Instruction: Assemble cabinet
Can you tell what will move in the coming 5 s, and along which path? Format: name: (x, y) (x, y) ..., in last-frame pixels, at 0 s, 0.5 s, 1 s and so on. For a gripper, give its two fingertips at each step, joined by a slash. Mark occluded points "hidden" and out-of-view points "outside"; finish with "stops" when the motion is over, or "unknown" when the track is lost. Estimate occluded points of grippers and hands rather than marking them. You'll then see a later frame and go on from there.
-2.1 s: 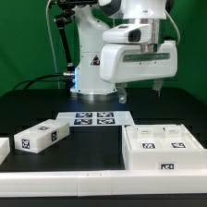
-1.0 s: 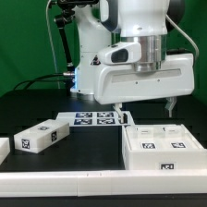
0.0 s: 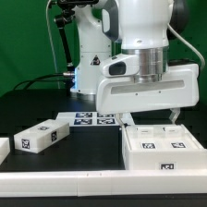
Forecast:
white cabinet body with doors: (163, 148) (163, 148) (163, 148) (163, 148) (162, 148) (160, 147) (160, 147) (158, 143) (154, 137) (151, 134) (148, 133)
gripper: (128, 134)/(166, 130) (127, 136)/(166, 131) (126, 141)/(165, 138) (132, 145)/(170, 141) (133, 145)/(171, 141) (144, 144)/(158, 143) (150, 143)/(150, 143) (147, 133)/(147, 133) (142, 111)/(142, 110) (140, 117)/(140, 117) (137, 100)/(137, 100)

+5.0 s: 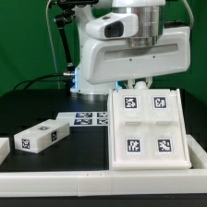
white cabinet body with doors: (148, 133) (147, 135) (146, 136) stops
gripper: (137, 100)/(137, 100) (137, 97)/(137, 97) (142, 85)/(142, 85) (141, 86)/(146, 85) (122, 89)/(152, 86) (84, 97)/(125, 94) (60, 98)/(101, 95) (62, 98)/(103, 96) (40, 102)/(79, 104) (46, 101)/(80, 105) (38, 107)/(71, 111)

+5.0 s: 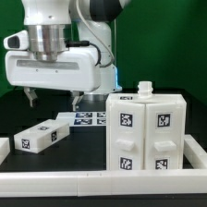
white cabinet body with doors: (146, 137) (146, 137) (146, 137) (146, 137) (146, 137) (146, 137) (146, 137) (146, 137) (147, 137) (150, 137) (151, 137)
white rectangular cabinet top: (42, 135) (42, 135) (42, 135) (42, 135) (43, 136) (52, 126) (73, 104) (92, 88) (99, 86) (111, 73) (128, 68)
gripper: (38, 107)/(71, 111) (27, 117)/(59, 122) (24, 126)/(57, 131) (26, 129)/(57, 135) (31, 131)/(53, 134) (41, 120)/(65, 123) (60, 100)/(87, 101) (84, 83)/(113, 82) (84, 84)/(113, 84) (96, 68)/(128, 67) (115, 63)/(150, 62)

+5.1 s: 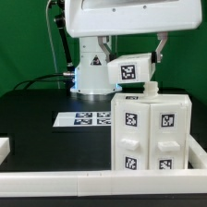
white cabinet body with doors: (151, 137) (151, 137) (153, 137) (155, 138) (155, 138) (155, 138) (155, 138) (161, 138) (165, 137) (167, 137) (167, 137)
white rectangular cabinet top: (131, 68) (142, 75) (150, 82) (151, 83) (151, 83) (152, 83) (152, 83) (162, 83) (166, 82) stops
gripper: (117, 65)/(152, 63) (129, 71)/(166, 69) (134, 78)/(170, 77) (135, 79)/(171, 78) (134, 79)/(170, 77) (135, 79)/(170, 78) (139, 79)/(169, 78) (152, 79)/(169, 79) (164, 78)/(166, 81) (172, 77)/(163, 82) (174, 77)/(161, 83)

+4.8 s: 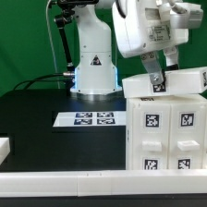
gripper: (173, 77)/(161, 82) (177, 69)/(164, 75) (180, 61)/(170, 64) (170, 63)/(191, 58) (160, 66)/(203, 55) (160, 66)/outside (158, 66)/outside (159, 71)/(200, 64) (159, 76)/(188, 71) (155, 86)/(186, 80) (157, 86)/(180, 81)

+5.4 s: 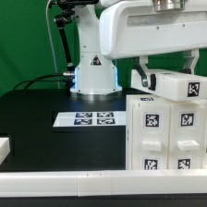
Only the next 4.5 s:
gripper: (154, 86)/(183, 81) (150, 86)/(186, 82) (150, 87)/(186, 83) (153, 87)/(182, 83) (160, 87)/(175, 84) (167, 87)/(167, 87) (170, 86)/(164, 87) (169, 76)/(168, 73) (171, 68)/(172, 60) (160, 70)/(196, 58)

